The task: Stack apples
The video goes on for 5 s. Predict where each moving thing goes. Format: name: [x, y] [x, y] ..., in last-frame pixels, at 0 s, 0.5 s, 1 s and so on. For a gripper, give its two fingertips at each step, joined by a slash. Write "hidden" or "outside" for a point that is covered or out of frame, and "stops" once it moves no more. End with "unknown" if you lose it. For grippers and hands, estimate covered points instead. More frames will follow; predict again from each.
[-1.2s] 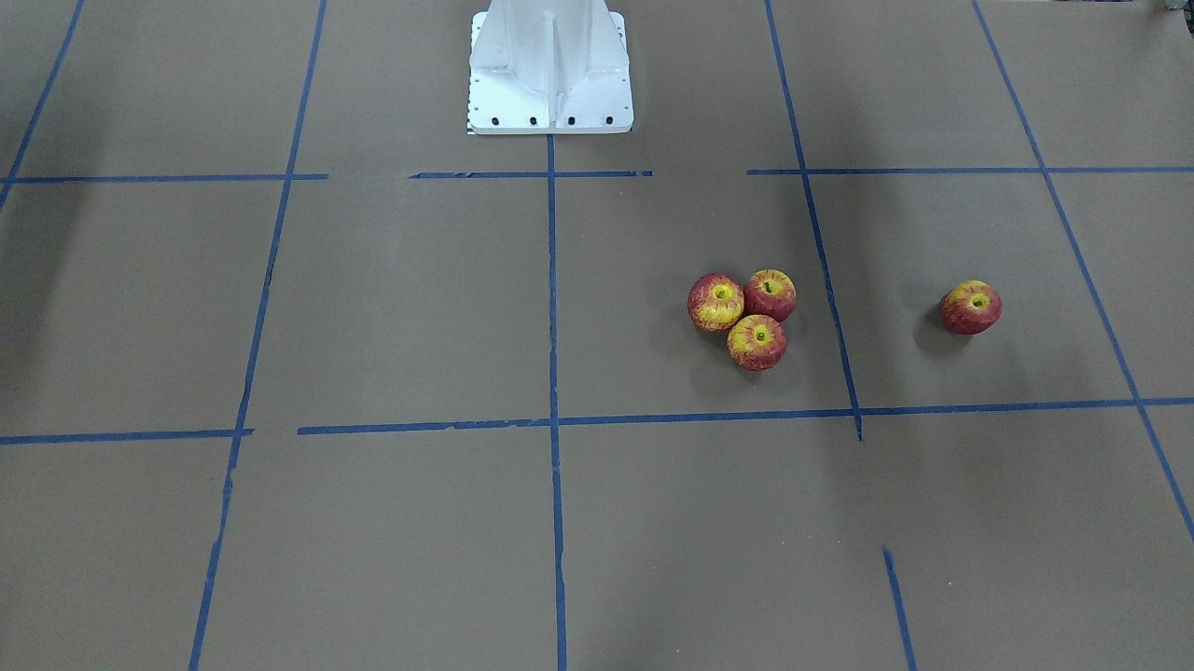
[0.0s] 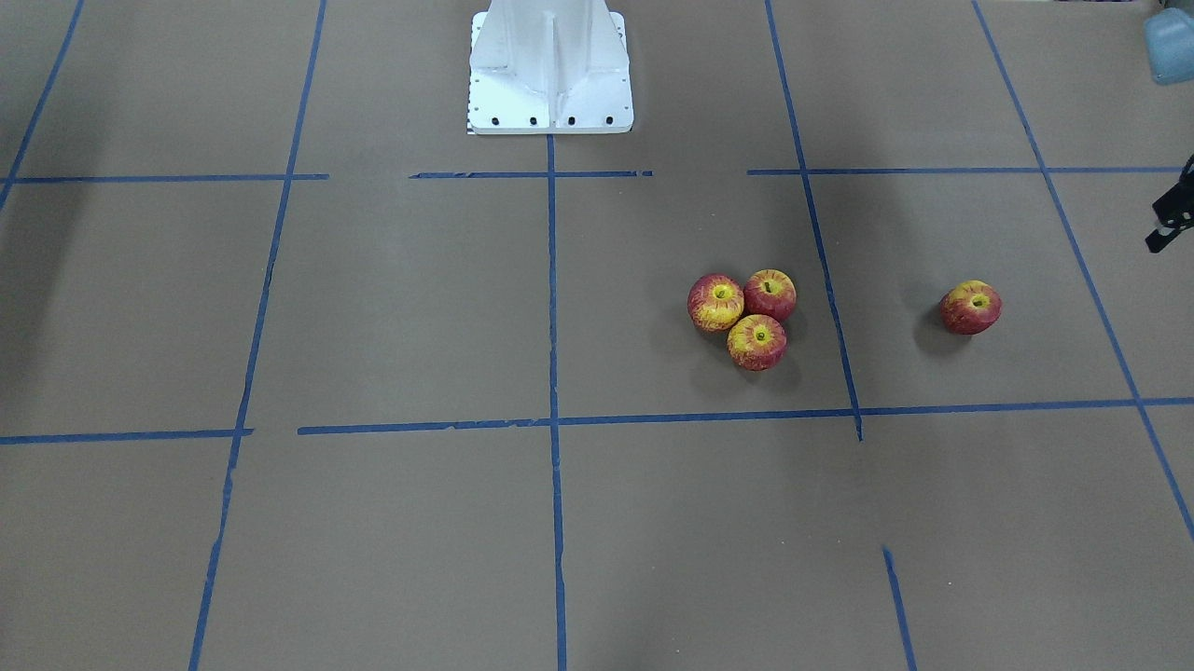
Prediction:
red-yellow apple: [970, 308] [970, 308] [970, 308] [970, 308] [970, 308] [969, 307] [956, 297] [917, 293] [842, 300] [789, 301] [770, 297]
robot's left gripper: outside/[1152, 249] [1071, 297]/[1006, 290] [1036, 316]/[974, 311] [1019, 317]/[957, 311] [1006, 316]/[946, 310] [992, 313]/[934, 307] [967, 303]/[923, 296] [936, 290]/[889, 286] [862, 307]/[814, 313] [789, 293]/[745, 302] [784, 296]/[740, 307]

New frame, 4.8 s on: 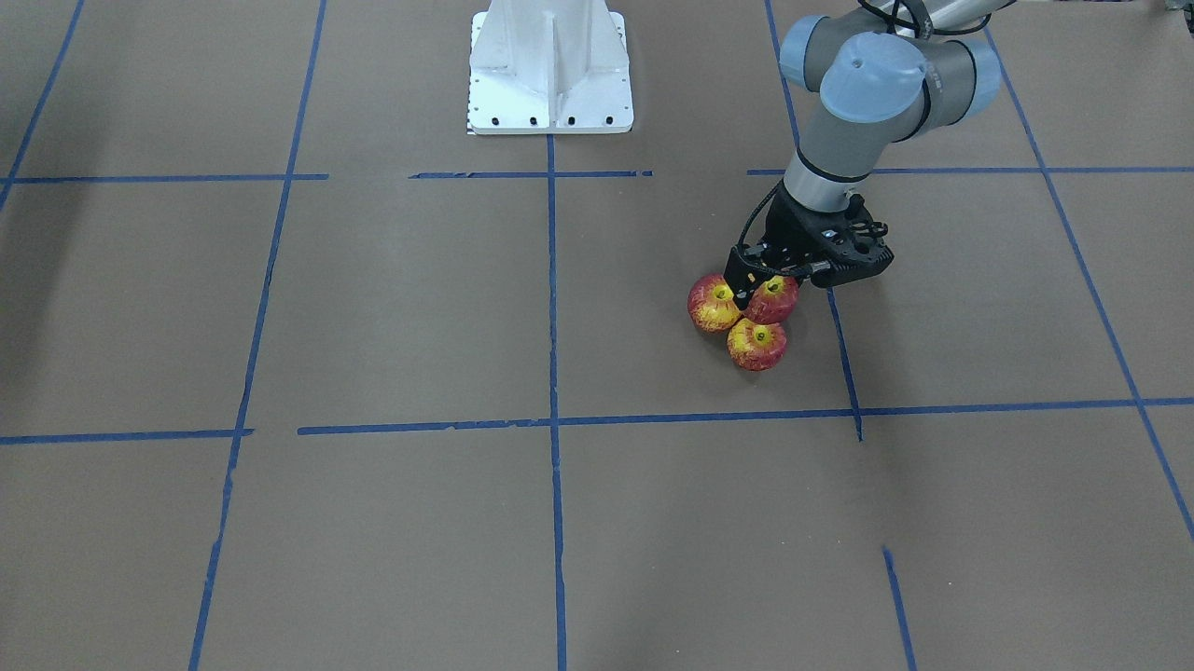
robot's left gripper: [783, 294]/[740, 305] [785, 296]/[742, 308] [784, 296]/[740, 308] [793, 290]/[735, 305] [794, 286]/[735, 300] [832, 291]/[771, 303] [988, 297]/[919, 298] [1168, 257]/[1093, 245] outside outside outside

